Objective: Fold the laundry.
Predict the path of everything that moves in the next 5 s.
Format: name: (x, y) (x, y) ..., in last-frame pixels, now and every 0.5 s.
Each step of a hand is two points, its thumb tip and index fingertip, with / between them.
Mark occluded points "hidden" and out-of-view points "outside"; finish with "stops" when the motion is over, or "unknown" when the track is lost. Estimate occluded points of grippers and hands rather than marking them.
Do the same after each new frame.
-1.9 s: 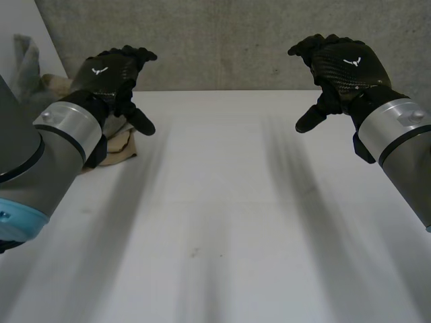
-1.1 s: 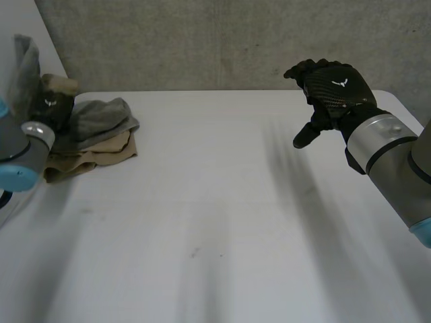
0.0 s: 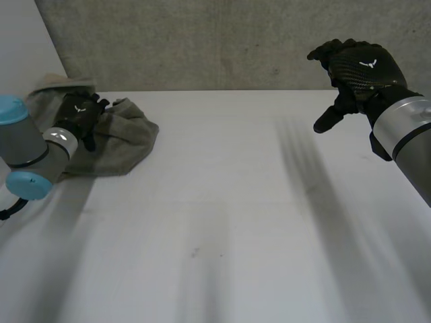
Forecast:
grey towel: (93, 133) (113, 128) (267, 217) (267, 217) (267, 217) (267, 217) (273, 211) (255, 19) (244, 116) (238, 175) (240, 175)
left robot hand: (92, 148)/(108, 102) (119, 93)/(124, 74) (263, 186)/(289, 110) (222, 219)/(248, 153) (230, 212)/(253, 167) (239, 212)/(266, 165) (256, 190)/(270, 166) (154, 48)/(160, 30) (135, 135)/(141, 95) (130, 202)/(135, 164) (137, 217)/(141, 201)
right robot hand: (317, 129)/(309, 57) (317, 135)/(307, 67) (341, 116)/(335, 44) (333, 192)/(299, 138) (316, 189)/(282, 149) (309, 179)/(283, 154) (322, 147)/(302, 127) (358, 32)/(362, 9) (352, 131)/(342, 87) (340, 198)/(319, 144) (319, 213)/(298, 166)

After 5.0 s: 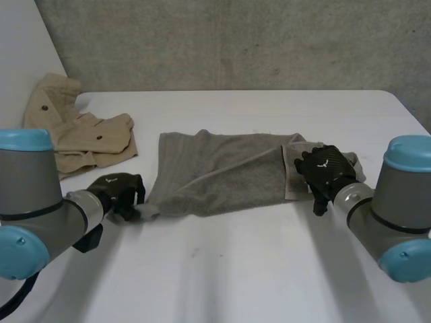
grey towel: (240, 175) (241, 170) (249, 187) (253, 201) (255, 202) (250, 200) (253, 166) (249, 183) (227, 62) (233, 79) (246, 141)
left robot hand: (137, 217)/(141, 201) (124, 182)/(127, 169) (105, 195)/(113, 180) (114, 208)/(124, 193) (115, 204)/(124, 189) (113, 197)/(123, 180) (88, 151)/(96, 134) (104, 142)/(113, 127) (78, 35)/(88, 27) (92, 62)/(102, 52) (119, 129)/(129, 115)
right robot hand: (319, 213)/(298, 166) (342, 149)/(333, 124) (413, 216)/(387, 186) (388, 244)/(360, 196) (369, 278)/(343, 230) (360, 284)/(336, 240) (413, 168)/(398, 144) (379, 149)/(361, 131) outside outside outside

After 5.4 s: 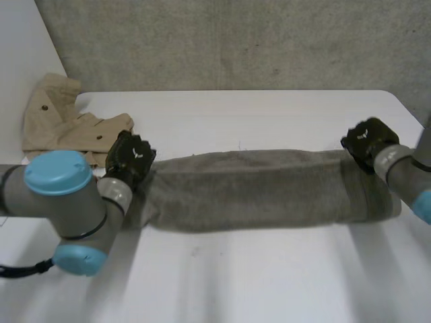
grey towel: (256, 190) (249, 183) (248, 184) (251, 184) (256, 186) (254, 189) (240, 195) (230, 200) (230, 202) (230, 203) (260, 189)
left robot hand: (140, 183)/(150, 166) (145, 161)/(158, 137) (140, 170)/(155, 122) (137, 175)/(151, 113) (135, 171)/(150, 107) (137, 170)/(152, 104) (146, 173)/(157, 108) (169, 179)/(179, 114) (198, 209)/(210, 147) (203, 190)/(227, 120) (206, 172)/(237, 97)
right robot hand: (364, 168)/(346, 146) (352, 142)/(338, 109) (361, 179)/(344, 139) (334, 198)/(314, 164) (278, 184)/(254, 156) (236, 184)/(211, 159) (216, 207)/(190, 178) (222, 214)/(196, 175) (266, 205)/(245, 153) (274, 231)/(258, 178) (301, 220)/(292, 172)

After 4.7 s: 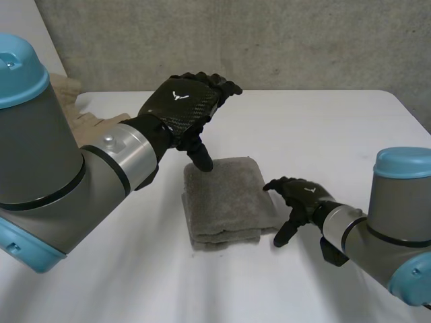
grey towel: (230, 203) (280, 179) (329, 155) (378, 131) (385, 134) (391, 137) stops
left robot hand: (207, 168)/(240, 92) (204, 175)/(235, 101) (201, 181)/(229, 111) (198, 188)/(224, 120) (146, 165)/(166, 104) (94, 142)/(108, 87) (77, 147)/(88, 115) (84, 150)/(94, 122) (90, 156)/(99, 125) (88, 144)/(93, 128) (86, 139)/(91, 122)
right robot hand: (277, 243)/(265, 188) (317, 205)/(310, 161) (356, 168)/(356, 134) (395, 131)/(401, 107) (380, 132)/(377, 92) (366, 134)/(352, 76) (350, 172)/(330, 111) (354, 188)/(333, 126) (358, 189)/(338, 127) (359, 191)/(339, 129) (361, 191)/(341, 130)

